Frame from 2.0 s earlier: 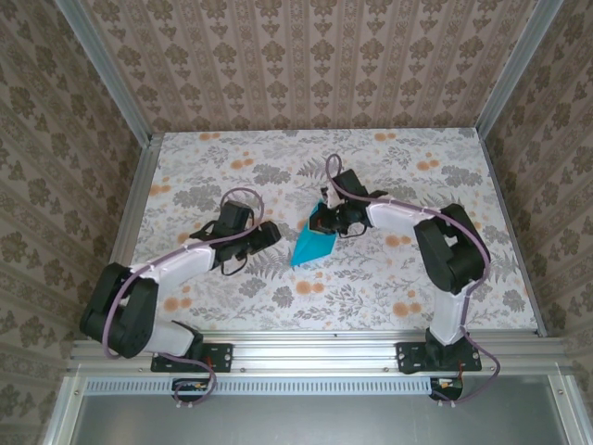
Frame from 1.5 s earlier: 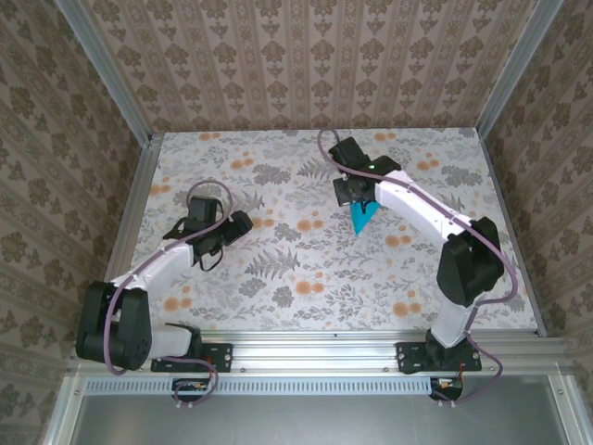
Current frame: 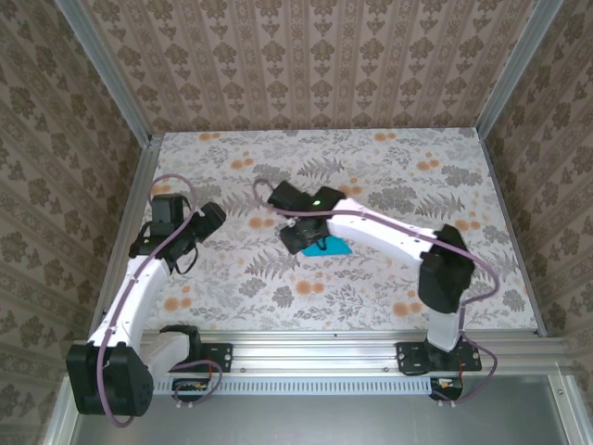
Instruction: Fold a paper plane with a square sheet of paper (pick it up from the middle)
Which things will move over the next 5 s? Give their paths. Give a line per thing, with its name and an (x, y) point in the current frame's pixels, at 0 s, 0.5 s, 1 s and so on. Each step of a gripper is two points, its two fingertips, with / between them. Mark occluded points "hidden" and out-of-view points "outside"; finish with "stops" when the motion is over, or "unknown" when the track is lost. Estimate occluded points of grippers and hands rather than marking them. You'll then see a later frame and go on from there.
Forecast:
turquoise paper sheet: (314, 238) (314, 238) (311, 238) (299, 240) (284, 244) (284, 242) (287, 239) (295, 237) (309, 238) stops
robot's left gripper: (196, 234)/(218, 215) (211, 242)/(233, 225) (222, 245)/(245, 228) (252, 255)/(271, 242) (275, 257)/(285, 249) (281, 250)/(283, 249) (283, 247)/(283, 247) (290, 244)/(290, 244) (302, 244)/(302, 245) (302, 246)/(304, 247) (297, 252)/(305, 253)
robot's right gripper: (293, 243)/(307, 234) (333, 238)/(344, 233) (331, 240)/(340, 237) (313, 251)/(319, 253) (300, 254)/(304, 257) (301, 251)/(307, 254) (297, 241)/(300, 242) (310, 232)/(313, 233) (317, 232)/(320, 234) (315, 240)/(317, 241) (314, 241)/(316, 242)

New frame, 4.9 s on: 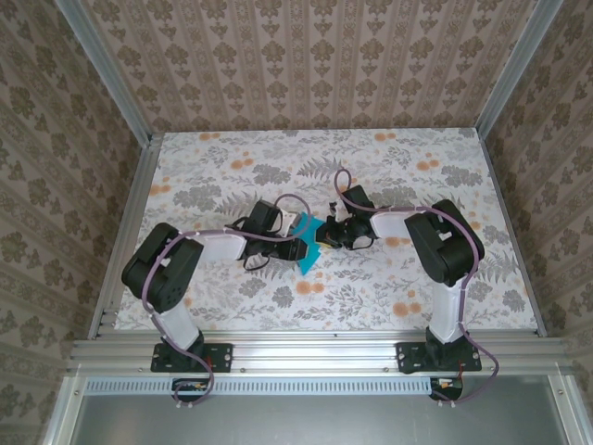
robot's left gripper: (299, 250)/(306, 252) (299, 255)/(305, 254) (297, 258)/(298, 258) (295, 257)/(295, 257) (298, 255)/(298, 255) (298, 254)/(298, 254) (297, 254)/(298, 254) (297, 254)/(298, 255) (284, 248)/(299, 256) (291, 250)/(304, 251) (298, 248)/(304, 247)
robot's right gripper: (315, 241)/(316, 242) (314, 241)/(315, 242) (313, 239)/(315, 240) (318, 216)/(327, 225) (304, 216)/(316, 229) (307, 229)/(314, 235) (312, 233)/(316, 235) (308, 232)/(313, 235) (314, 235)/(315, 236) stops

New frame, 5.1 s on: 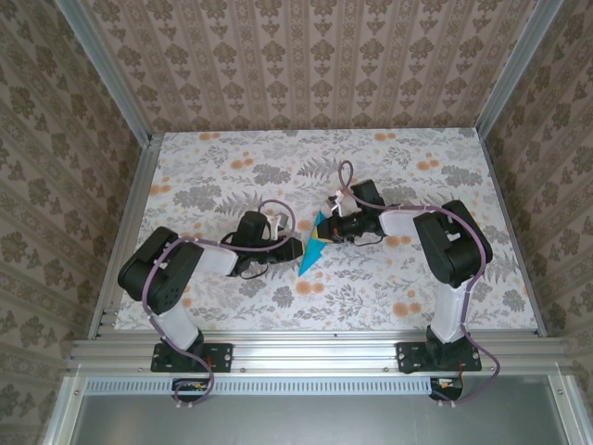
turquoise paper sheet: (316, 242) (317, 242) (319, 241) (323, 241) (326, 240) (327, 238) (328, 237) (328, 235) (331, 231) stops
robot's left gripper: (298, 250)/(304, 249) (299, 249)/(305, 248) (308, 249)/(312, 248) (312, 250)/(317, 250) (315, 252)/(320, 251) (311, 251)/(319, 248) (314, 258)/(322, 256) (317, 263)/(322, 263) (316, 262)/(318, 262) (312, 261)/(316, 262) (311, 245)/(320, 246)
robot's right gripper: (313, 236)/(313, 237) (315, 238)/(315, 238) (317, 237)/(317, 237) (317, 237)/(322, 240) (319, 238)/(326, 242) (325, 239)/(327, 241) (325, 237)/(327, 239) (326, 234)/(328, 236) (330, 233)/(330, 234) (333, 233)/(333, 234) (334, 232)/(335, 232)

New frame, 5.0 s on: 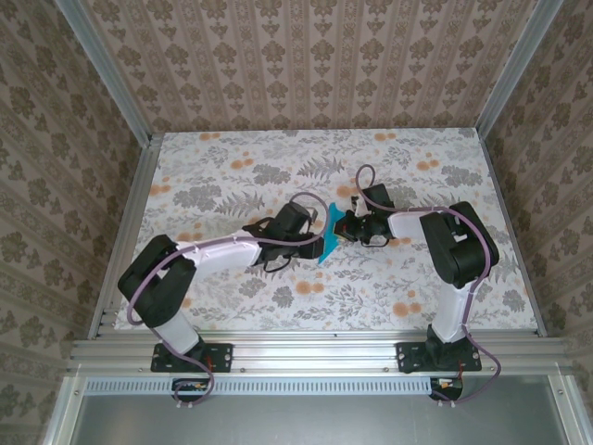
robot's left gripper: (311, 246)/(320, 247) (318, 250)/(322, 250) (320, 244)/(324, 243) (321, 246)/(325, 245) (323, 246)/(327, 245) (325, 247)/(328, 247) (325, 247)/(329, 247) (323, 248)/(328, 249) (323, 249)/(328, 250) stops
robot's right gripper: (334, 232)/(335, 232) (337, 231)/(337, 231) (336, 231)/(337, 231) (336, 231)/(337, 232) (334, 230)/(337, 232) (335, 231)/(337, 232) (337, 231)/(337, 231) (337, 231)/(337, 231) (336, 229)/(338, 231) (344, 224)/(346, 226) (345, 227)/(346, 228)

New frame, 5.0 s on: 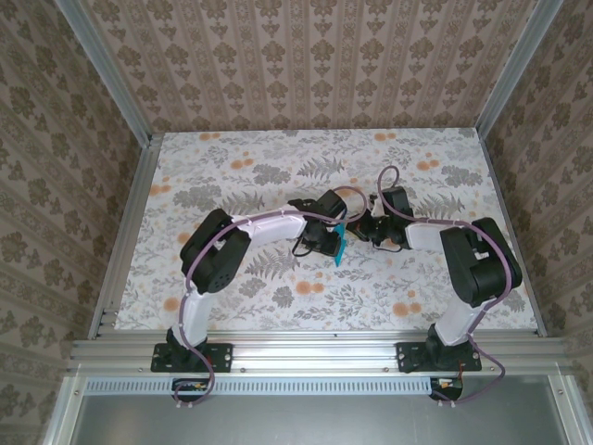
robot's left gripper: (323, 249)/(332, 252) (323, 249)/(332, 252) (323, 249)/(332, 252) (323, 248)/(331, 250) (317, 245)/(325, 244) (324, 239)/(331, 237) (328, 236)/(333, 235) (327, 238)/(332, 237) stops
robot's right gripper: (345, 228)/(346, 228) (340, 228)/(342, 230) (336, 232)/(340, 235) (339, 235)/(342, 237) (340, 235)/(342, 237) (340, 235)/(342, 237) (340, 236)/(342, 237) (340, 236)/(342, 237) (340, 235)/(342, 236) (344, 231)/(347, 233) (338, 250)/(340, 251)

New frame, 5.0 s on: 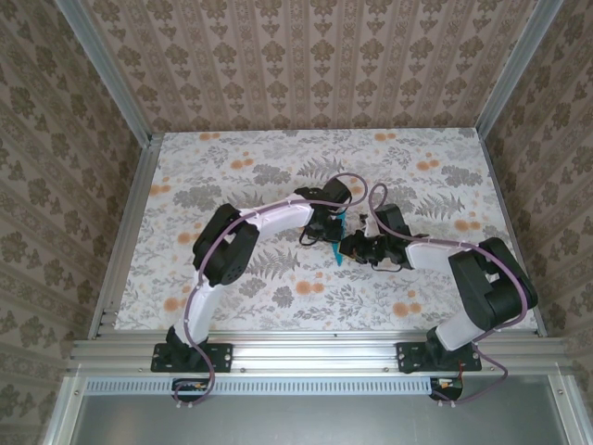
robot's left gripper: (327, 239)/(332, 240) (327, 239)/(332, 240) (327, 239)/(332, 240) (327, 239)/(332, 240) (327, 239)/(332, 240) (327, 239)/(332, 240) (327, 239)/(332, 240) (327, 239)/(332, 240) (325, 221)/(332, 221) (339, 231)/(343, 231) (338, 237)/(341, 237)
robot's right gripper: (338, 250)/(340, 252) (336, 258)/(339, 260) (337, 260)/(338, 260) (339, 258)/(341, 259) (334, 257)/(336, 258) (337, 261)/(338, 261) stops

